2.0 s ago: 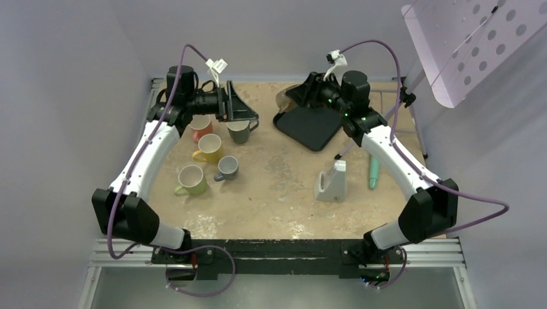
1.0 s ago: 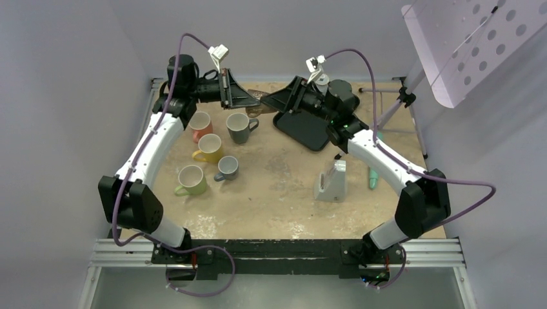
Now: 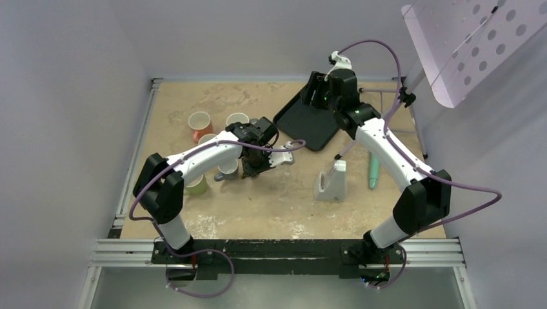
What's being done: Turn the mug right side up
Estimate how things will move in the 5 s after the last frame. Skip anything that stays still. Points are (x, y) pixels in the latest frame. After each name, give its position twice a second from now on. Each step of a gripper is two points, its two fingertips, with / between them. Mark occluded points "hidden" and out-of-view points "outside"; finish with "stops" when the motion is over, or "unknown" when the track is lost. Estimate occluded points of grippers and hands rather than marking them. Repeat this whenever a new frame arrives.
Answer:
pale blue footed mug: hidden hidden (318, 90) (318, 89) (319, 90) (337, 99) (339, 102) hidden (347, 96) (345, 96) (341, 102)
robot's left gripper: (254, 175)/(254, 175) (252, 175)/(253, 185) (245, 149)/(251, 168) (239, 154)/(246, 173) stops
robot's right gripper: (302, 93)/(317, 95) (306, 93)/(322, 95) (320, 80)/(334, 85) (322, 75)/(329, 80) (321, 77)/(325, 81) (340, 86)/(347, 89) (329, 79)/(342, 76) (322, 100)/(335, 90) (318, 108)/(329, 99) (324, 117)/(335, 111) (334, 97)/(346, 100)

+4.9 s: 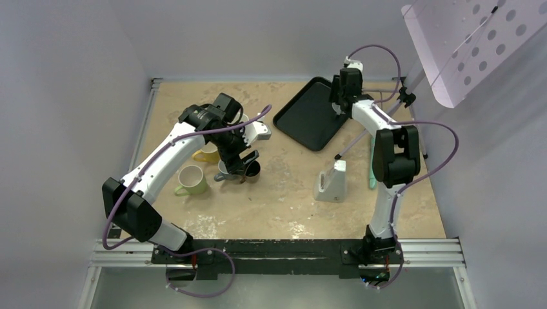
pale blue footed mug: (341, 102) hidden hidden (339, 102) (309, 51) (270, 66) (261, 68) (218, 101) (163, 143) (175, 150) (176, 152)
robot's left gripper: (237, 155)/(244, 174) (236, 154)/(243, 173) (235, 153)/(242, 172) (231, 148)/(240, 168) (241, 105)/(256, 122) (247, 73)/(258, 77) (264, 77)/(265, 78) (230, 95)/(232, 96) (170, 144)/(172, 145) (182, 156)/(184, 157) (182, 153)/(191, 158)
robot's right gripper: (334, 96)/(346, 98) (335, 108)/(344, 112) (339, 107)/(343, 109) (338, 109)/(340, 109) (309, 67)/(311, 67) (269, 85)/(270, 85) (257, 90)/(258, 90) (250, 100)/(263, 96) (257, 104)/(273, 98) (263, 104)/(281, 99) (275, 101)/(296, 96)

